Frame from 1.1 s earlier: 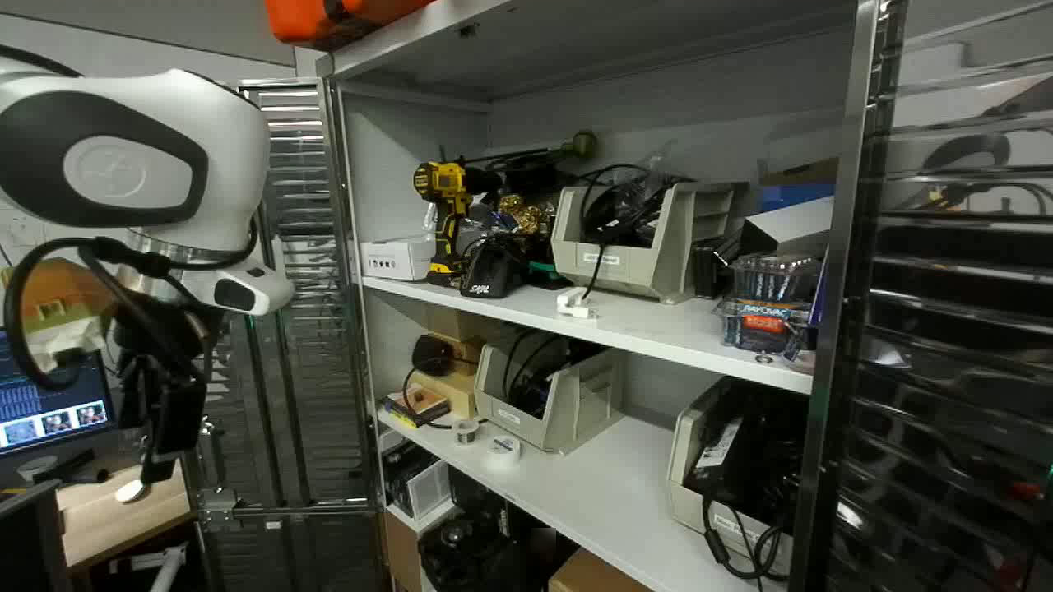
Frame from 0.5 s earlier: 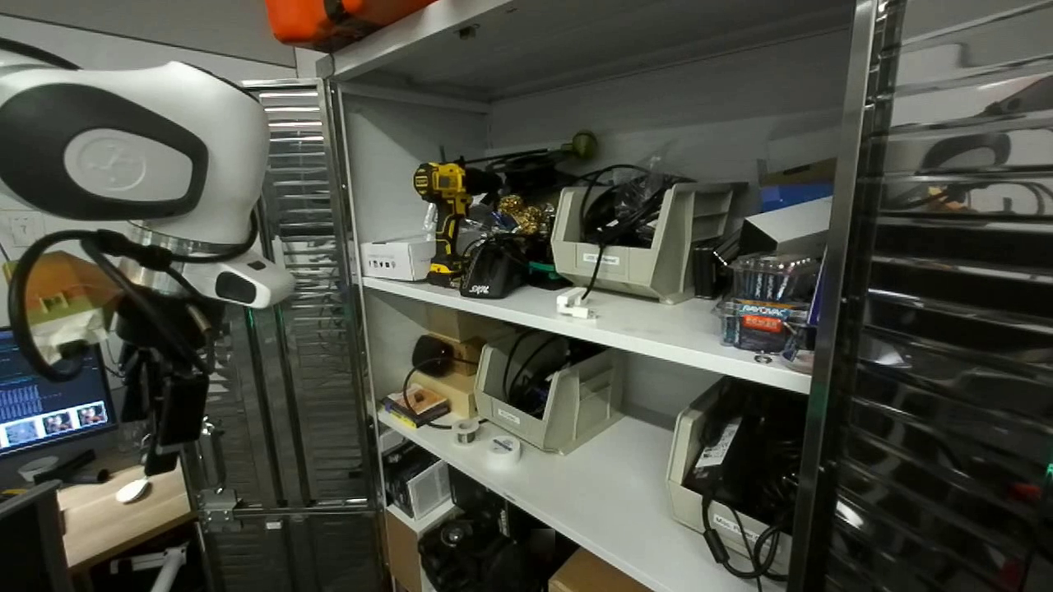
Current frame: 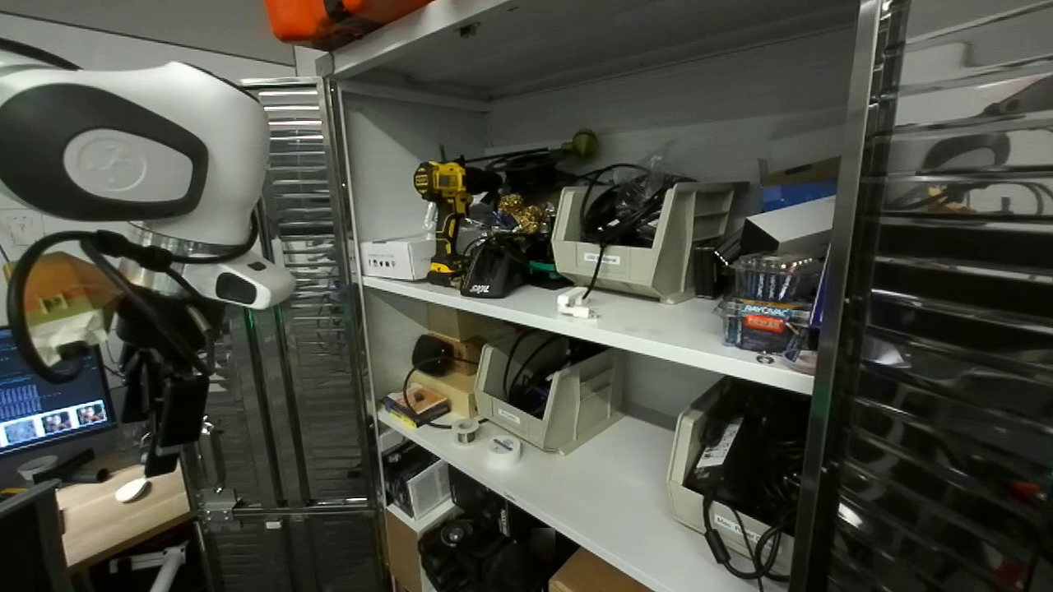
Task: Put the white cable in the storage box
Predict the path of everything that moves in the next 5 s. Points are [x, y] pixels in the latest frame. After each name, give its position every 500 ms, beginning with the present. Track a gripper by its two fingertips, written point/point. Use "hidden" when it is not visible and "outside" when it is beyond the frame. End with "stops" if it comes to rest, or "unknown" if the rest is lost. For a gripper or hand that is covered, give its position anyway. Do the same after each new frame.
white cable adapter: [574, 304] [574, 304] [574, 304] [574, 304] [574, 304] [574, 304] [574, 304] [574, 304] [569, 304] [547, 299] [517, 296]
gripper: [162, 470]/[137, 422] [220, 456]/[189, 413] [362, 396]/[323, 367] [469, 340]/[424, 327] [538, 295]/[490, 291] [572, 305]/[526, 300] [584, 284]/[539, 280] [588, 298]/[544, 294] [578, 308]/[547, 305] [547, 309]/[538, 307] [515, 305]/[507, 303]

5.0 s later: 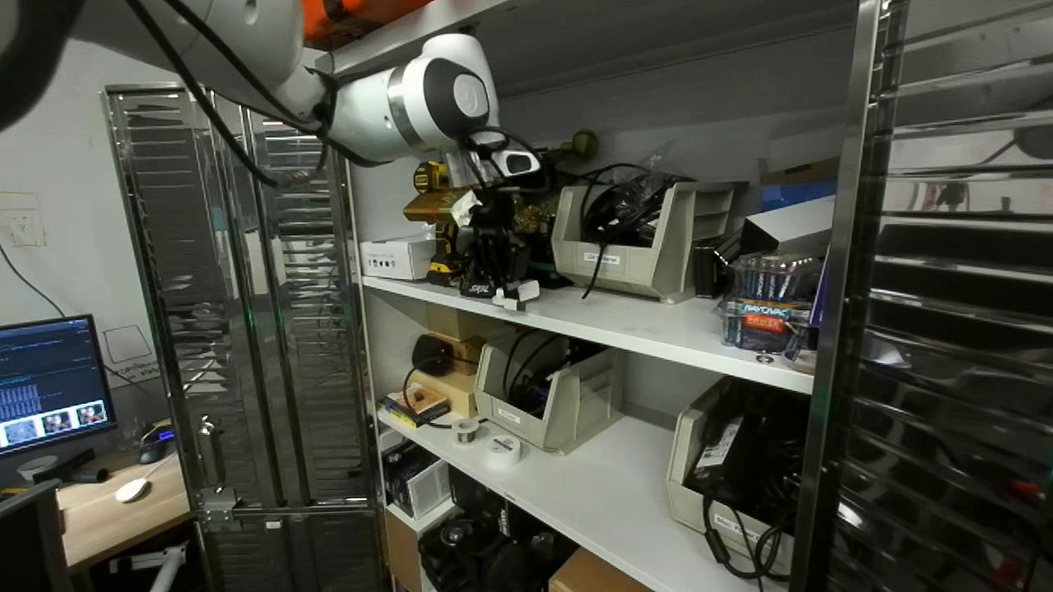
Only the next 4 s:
white cable adapter: [517, 296] [560, 249] [602, 202] [638, 164] [641, 163] [627, 187] [624, 201] [624, 211] [624, 220]
gripper: [515, 305]/[507, 303] [546, 287]/[540, 284] [602, 212]/[597, 209] [638, 183]/[633, 178] [640, 169]/[636, 164] [622, 193]/[619, 187] [608, 200]/[598, 181] [565, 218]/[551, 195] [493, 261]/[484, 247]

